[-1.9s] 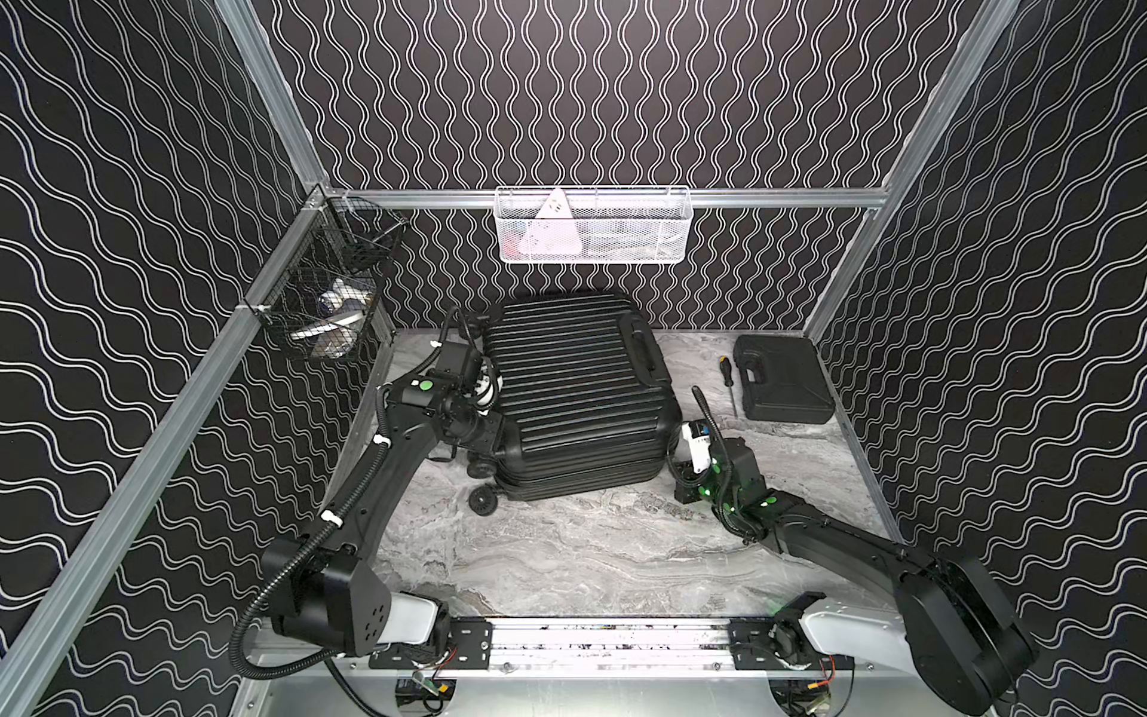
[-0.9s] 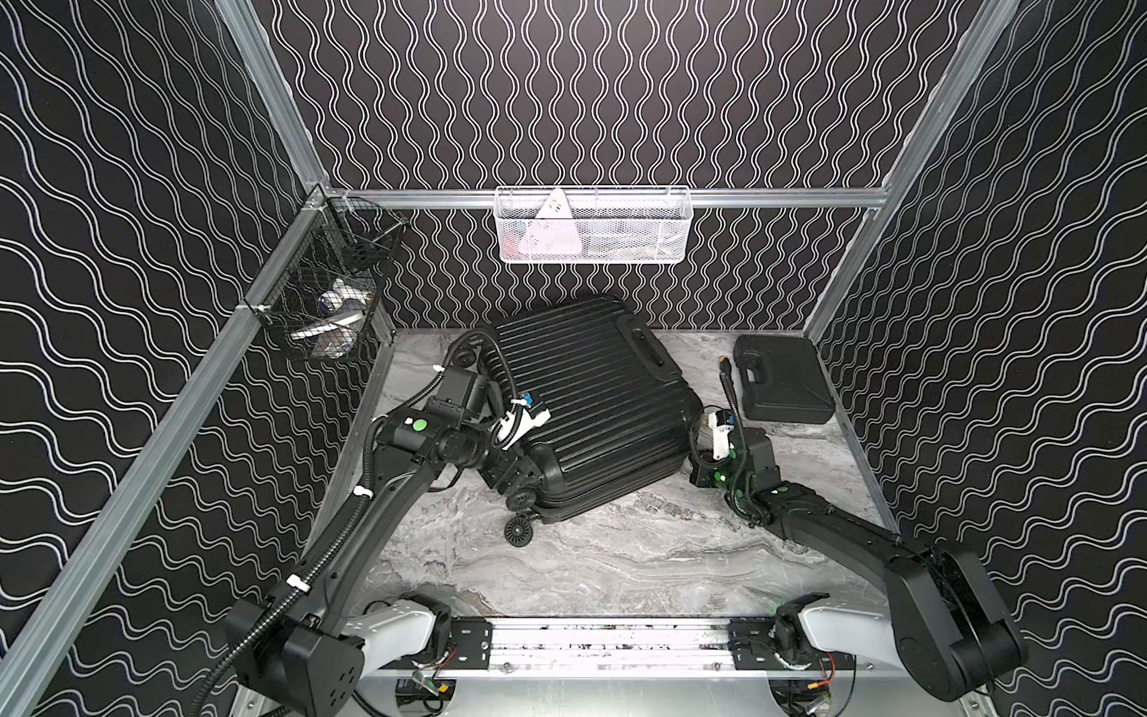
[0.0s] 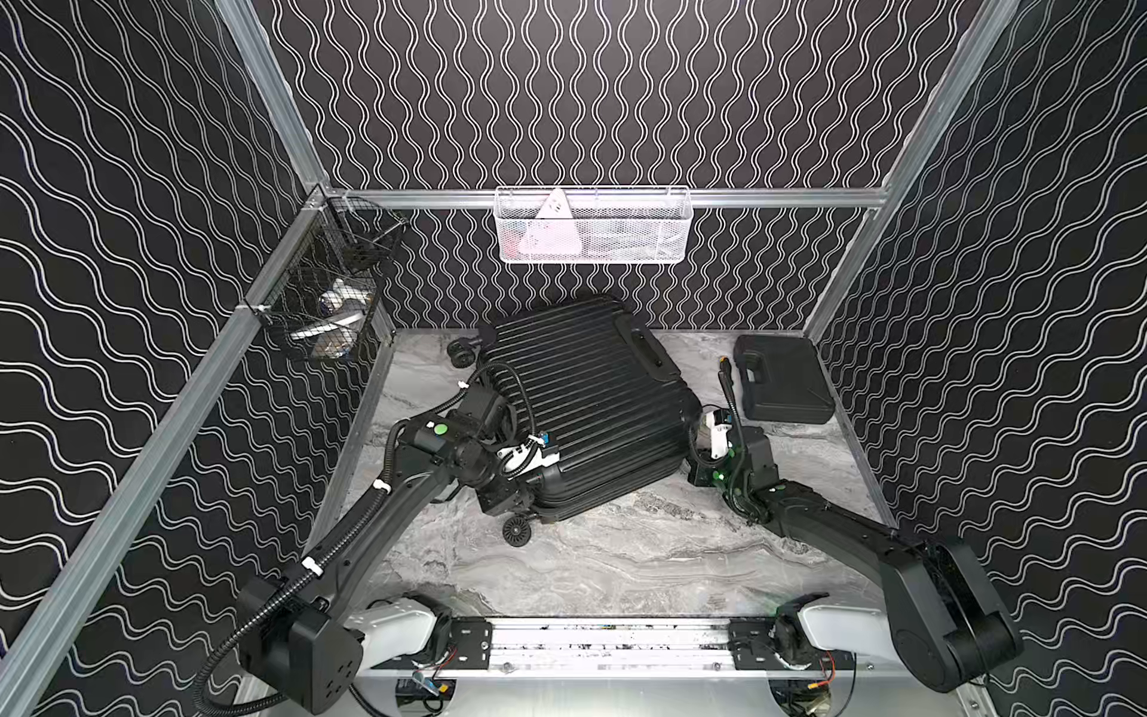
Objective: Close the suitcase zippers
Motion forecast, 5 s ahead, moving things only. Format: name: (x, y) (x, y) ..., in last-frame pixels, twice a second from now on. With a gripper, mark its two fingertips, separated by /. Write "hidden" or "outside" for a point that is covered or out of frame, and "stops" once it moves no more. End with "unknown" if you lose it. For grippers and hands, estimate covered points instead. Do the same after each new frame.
black ribbed suitcase: (586, 405) (586, 405) (587, 402) (582, 399) (578, 395) (564, 393) (551, 391) stops
left gripper: (536, 489)/(520, 507) (534, 485)/(517, 505) (531, 481)/(515, 500) (526, 476)/(509, 495) (522, 473)/(506, 493) (529, 476)/(517, 496) (541, 479)/(532, 499) (553, 479)/(544, 500) (562, 473)/(553, 495) (566, 469)/(557, 491) (560, 456)/(552, 477)
right gripper: (686, 457)/(692, 452) (687, 458)/(692, 452) (686, 461)/(691, 455) (670, 469)/(675, 464) (645, 475)/(648, 470) (635, 467)/(639, 462) (630, 463)/(633, 458) (622, 467)/(625, 462) (602, 483)/(606, 478) (589, 496)/(593, 490) (589, 500)/(592, 494)

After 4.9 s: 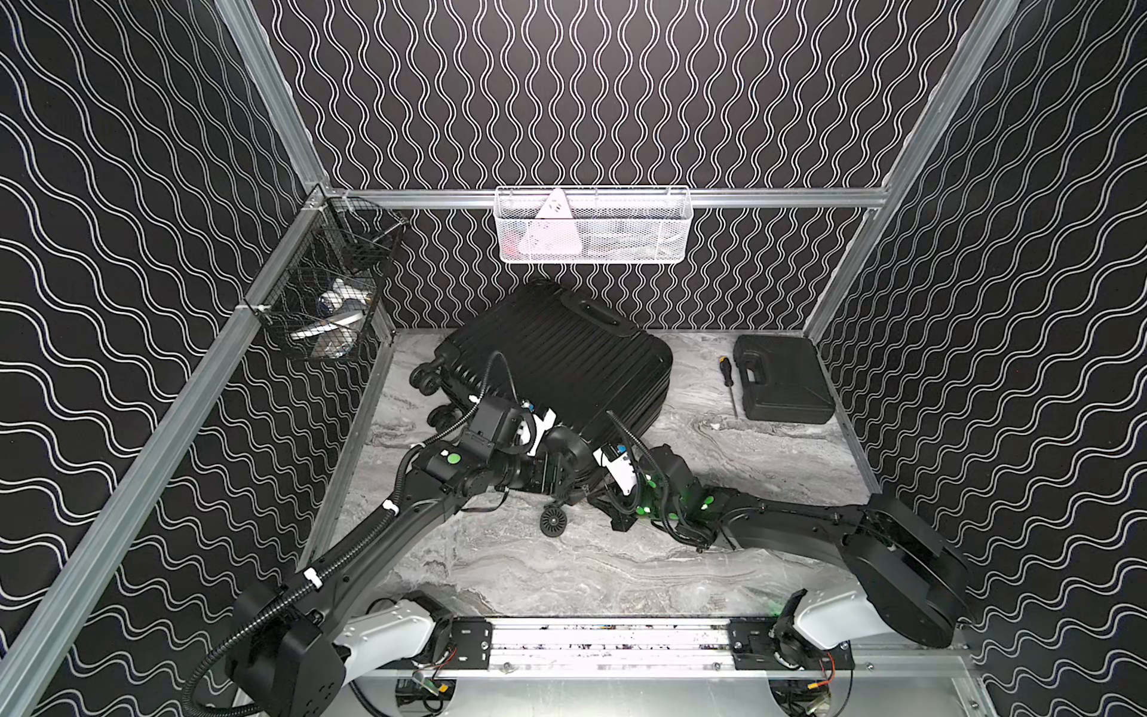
black ribbed suitcase: (556, 387) (557, 389) (557, 389) (557, 389) (557, 389) (562, 386) (574, 388) stops
left gripper: (568, 466)/(559, 488) (527, 414)/(522, 434) (455, 375)/(453, 394) (452, 375)/(449, 394) (453, 375)/(450, 394) (467, 390)/(464, 410) (488, 415)/(484, 433) (502, 428)/(498, 446) (499, 428)/(495, 446) stops
right gripper: (586, 500)/(590, 495) (599, 498)/(602, 493) (606, 495)/(609, 489) (604, 495)/(608, 489) (604, 495)/(608, 489) (635, 475)/(639, 469) (662, 462)/(665, 456) (672, 457)/(676, 452) (672, 457)/(676, 452) (672, 465)/(675, 459) (668, 474)/(672, 468)

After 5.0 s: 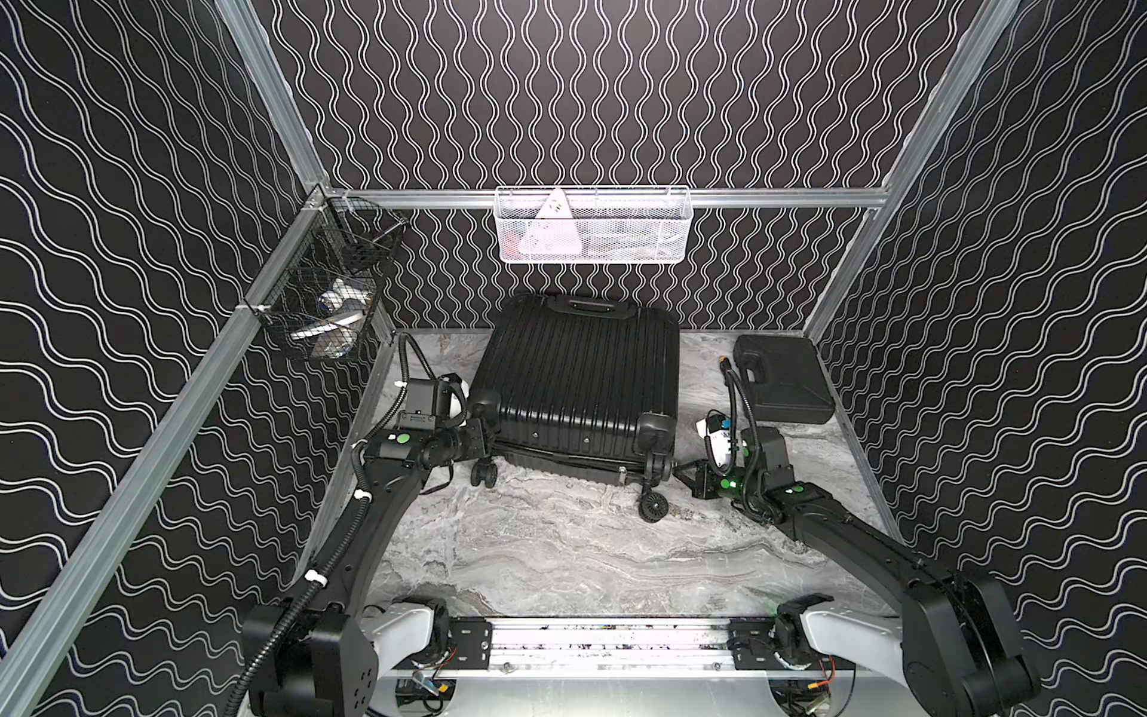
left gripper: (491, 428)/(491, 446) (489, 430)/(491, 448) (487, 432)/(489, 450) (485, 446)/(485, 464) (480, 448)/(480, 466) (485, 443)/(485, 461) (490, 447)/(489, 464) (484, 448)/(485, 466) (491, 448)/(491, 467) (533, 450)/(527, 469) (622, 463)/(613, 477)
right gripper: (668, 473)/(672, 468) (663, 482)/(667, 477) (652, 487)/(656, 481) stops

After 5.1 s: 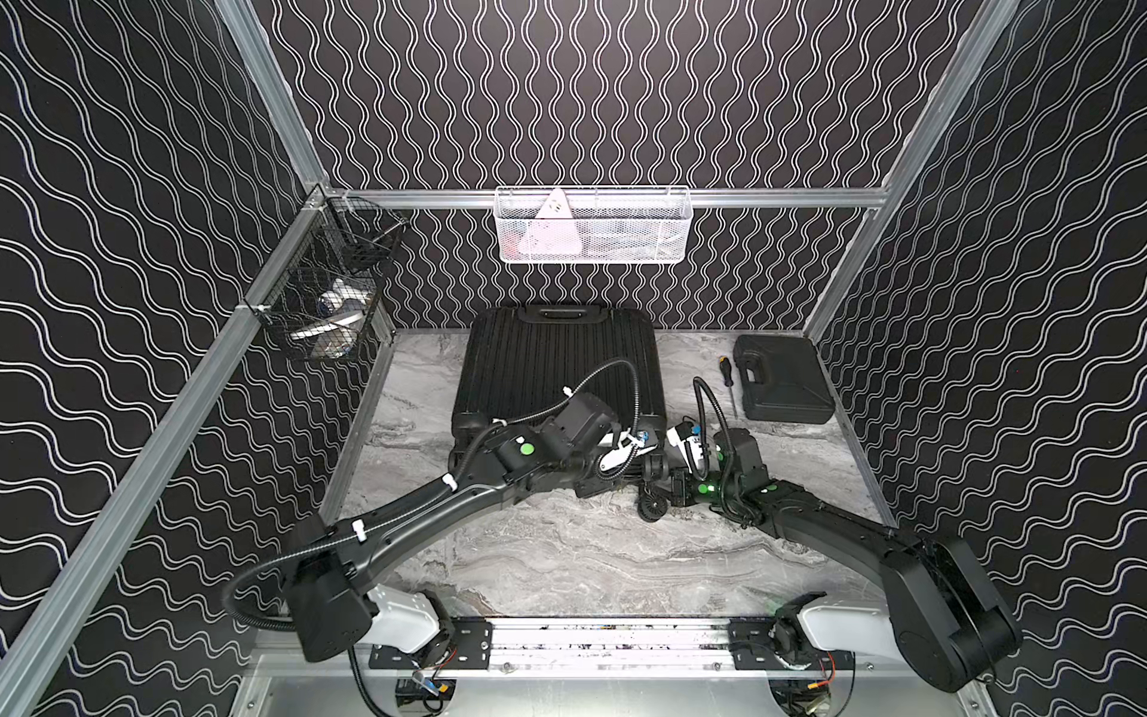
left gripper: (642, 466)/(633, 479) (661, 454)/(654, 471) (667, 446)/(660, 464) (666, 443)/(658, 461) (664, 442)/(657, 460) (663, 441)/(656, 459) (655, 446)/(646, 464) (626, 433)/(616, 450) (527, 389)/(513, 400) (371, 428)/(361, 440) (418, 458)/(409, 470)
right gripper: (645, 486)/(647, 479) (648, 483)/(649, 476) (648, 481)/(650, 474) (643, 480)/(645, 473) (636, 480)/(640, 473) (631, 480)/(634, 473) (621, 495)/(625, 486) (641, 491)/(646, 481) (694, 459)/(704, 450) (750, 441)/(761, 433) (763, 450)/(775, 441)

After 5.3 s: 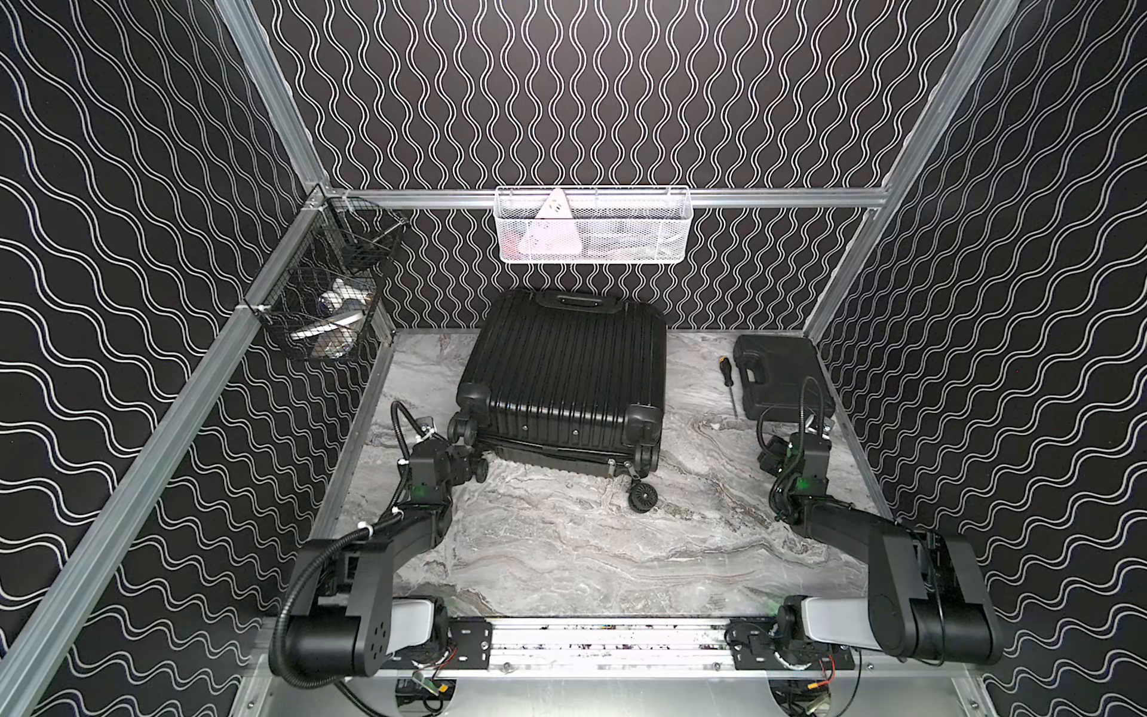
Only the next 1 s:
right gripper: (760, 450)/(772, 441) (749, 445)/(762, 437) (738, 432)/(751, 425)

